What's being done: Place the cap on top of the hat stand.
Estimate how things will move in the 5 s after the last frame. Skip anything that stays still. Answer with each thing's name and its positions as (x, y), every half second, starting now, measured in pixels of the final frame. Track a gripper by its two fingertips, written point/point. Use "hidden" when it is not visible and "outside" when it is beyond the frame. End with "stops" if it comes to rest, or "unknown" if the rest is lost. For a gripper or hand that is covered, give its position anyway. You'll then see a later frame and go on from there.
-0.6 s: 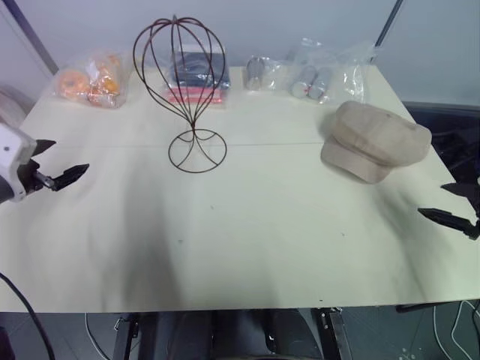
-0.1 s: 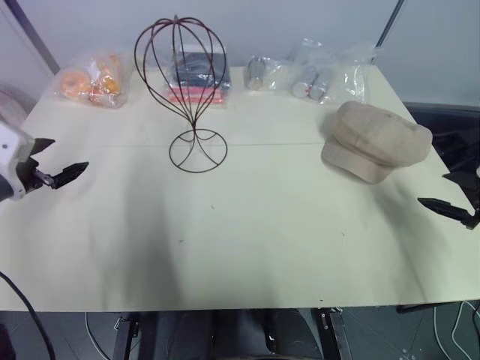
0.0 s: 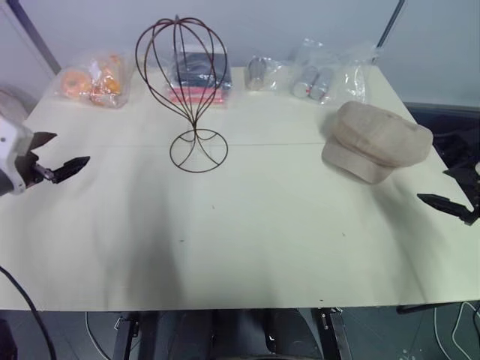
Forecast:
beige cap: (376, 140) (376, 140) (376, 140) (376, 140) (376, 140) hidden (154, 48) (173, 67) (177, 77) stops
wire hat stand: (186, 92) (186, 92) (186, 92) (186, 92) (183, 92) (171, 93) (179, 92) (179, 92) (181, 93) stops
left gripper: (57, 134)/(91, 157) (118, 136)/(142, 165) (179, 138)/(193, 173) (227, 138)/(233, 179) (199, 127)/(211, 165) (99, 101)/(128, 129) (76, 106)/(109, 132) (95, 102)/(126, 130) (132, 106)/(160, 144) (177, 105)/(183, 135) (211, 106)/(201, 126)
right gripper: (442, 172)/(416, 195) (411, 161)/(390, 184) (380, 149)/(363, 174) (354, 143)/(343, 164) (349, 152)/(346, 160) outside (172, 80)/(178, 87) (184, 102)/(189, 117) (209, 106)/(211, 150) (269, 103)/(267, 144) (318, 99)/(311, 137)

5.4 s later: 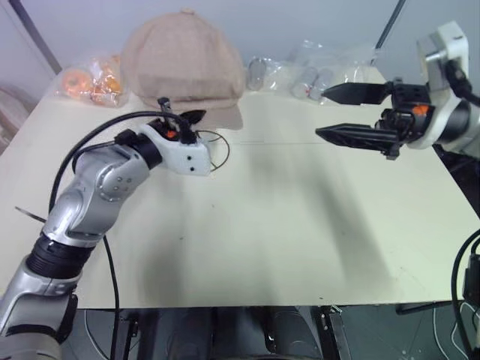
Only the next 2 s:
beige cap: (184, 70) (173, 58) (173, 67) (174, 75) (174, 79)
left gripper: (207, 111)/(201, 119) (170, 89)/(164, 107) (147, 105)/(152, 131) (122, 121)/(141, 156) (77, 132)/(114, 167)

